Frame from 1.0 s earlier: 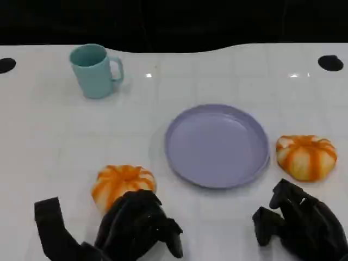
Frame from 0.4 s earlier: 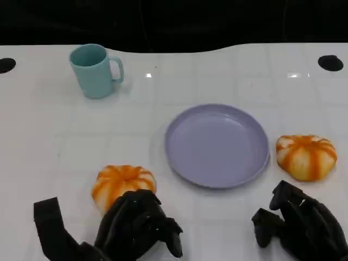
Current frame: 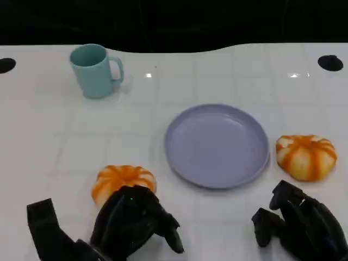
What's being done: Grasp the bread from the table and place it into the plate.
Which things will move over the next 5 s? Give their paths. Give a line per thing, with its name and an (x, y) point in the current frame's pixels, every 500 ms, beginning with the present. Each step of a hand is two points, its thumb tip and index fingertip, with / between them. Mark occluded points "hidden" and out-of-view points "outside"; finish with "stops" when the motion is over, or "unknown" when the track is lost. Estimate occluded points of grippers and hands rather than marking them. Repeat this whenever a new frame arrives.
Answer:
orange-striped bread bun: (123, 189) (123, 189) (123, 189) (123, 189) (124, 188) (125, 183) (126, 177) (128, 166) (131, 152) (134, 137) (157, 132)
left robot hand: (181, 252)/(178, 226) (158, 222)/(181, 182) (153, 223)/(165, 144) (136, 218)/(152, 135) (129, 214)/(143, 150) (128, 206)/(139, 157) (128, 198)/(136, 161) (127, 183)/(133, 152) (125, 163)/(130, 134) (124, 143)/(128, 117) (149, 141)/(153, 113)

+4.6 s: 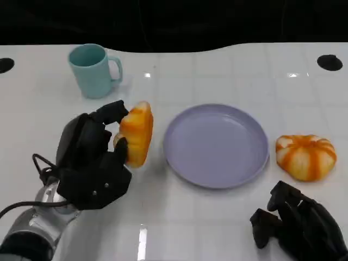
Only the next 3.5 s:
orange-striped bread bun: (134, 134) (163, 131) (191, 128) (216, 132) (218, 146) stops
left robot hand: (123, 139)/(127, 113) (155, 142)/(159, 113) (188, 144)/(191, 113) (210, 149)/(214, 114) (206, 154)/(209, 117) (182, 178)/(186, 150) (166, 213)/(172, 189) (167, 243)/(171, 219)

